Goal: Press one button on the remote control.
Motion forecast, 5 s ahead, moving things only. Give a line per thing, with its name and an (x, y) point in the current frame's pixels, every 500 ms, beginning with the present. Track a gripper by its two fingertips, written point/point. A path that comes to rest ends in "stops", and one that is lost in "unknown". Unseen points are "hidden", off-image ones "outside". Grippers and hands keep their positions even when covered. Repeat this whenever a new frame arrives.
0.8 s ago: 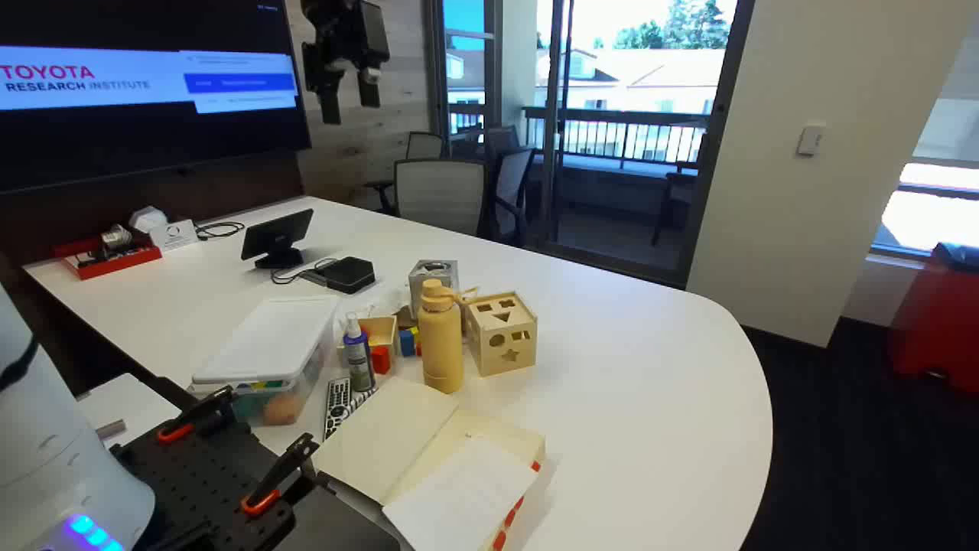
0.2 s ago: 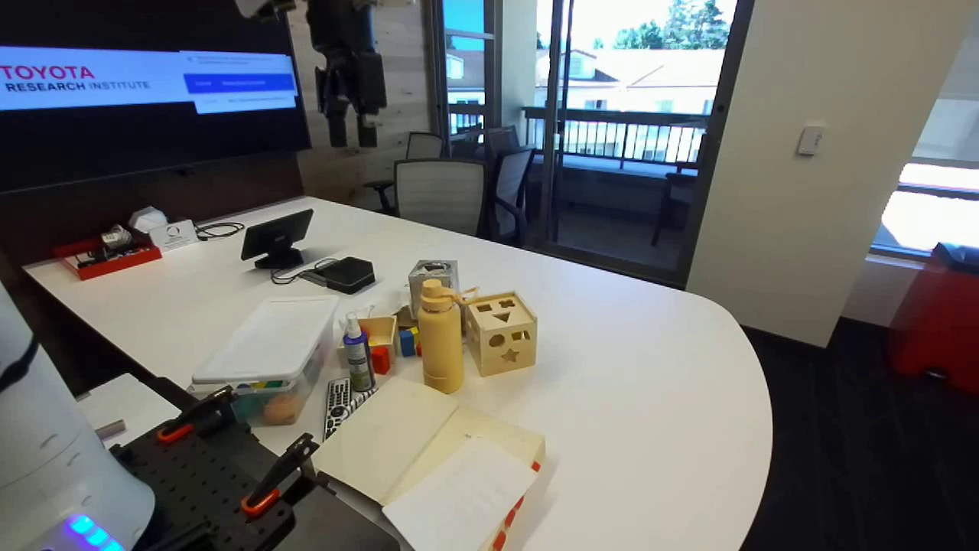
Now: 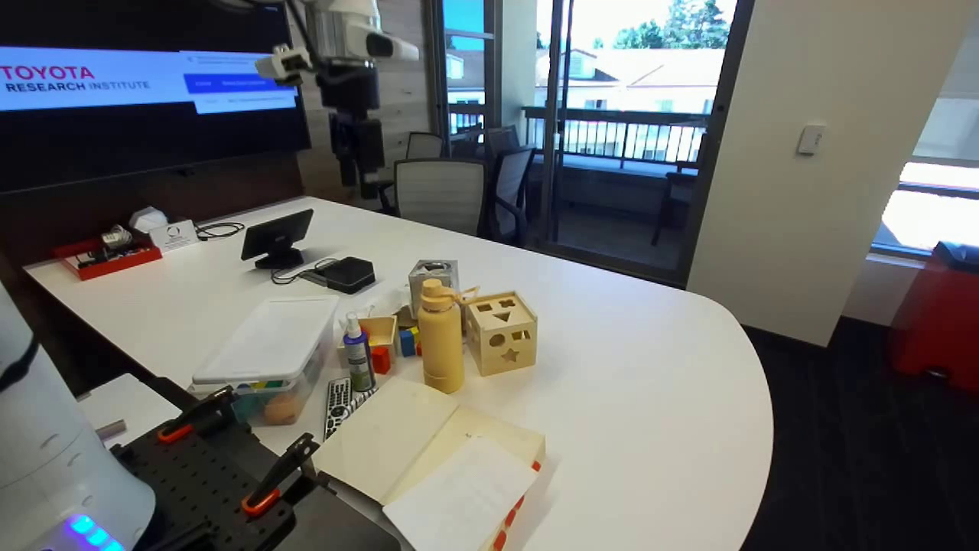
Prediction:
gripper: (372, 196)/(351, 184) (359, 281)/(352, 256) (353, 350)/(350, 321) (351, 385)/(352, 363) (347, 394)/(348, 389) (333, 407)/(333, 407) (330, 410)/(330, 409) (338, 407)/(338, 407) stops

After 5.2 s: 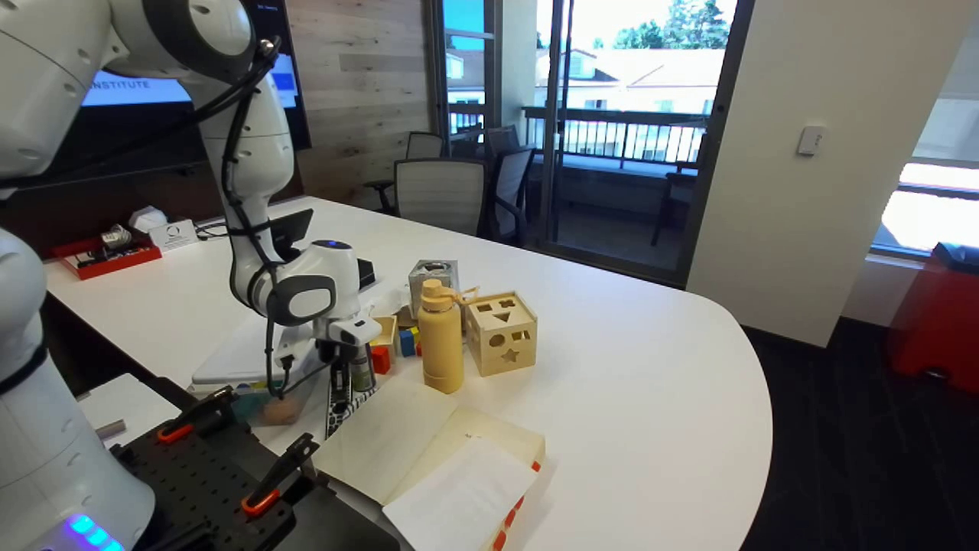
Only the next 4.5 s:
gripper: (344, 408)/(344, 407) (344, 408)/(344, 408) (344, 408)/(344, 408) (344, 408)/(344, 408) (344, 408)/(344, 408) (345, 409)/(345, 409) (352, 383)/(352, 383) (355, 341)/(355, 341) (355, 288)/(355, 288) (323, 226)/(321, 222)

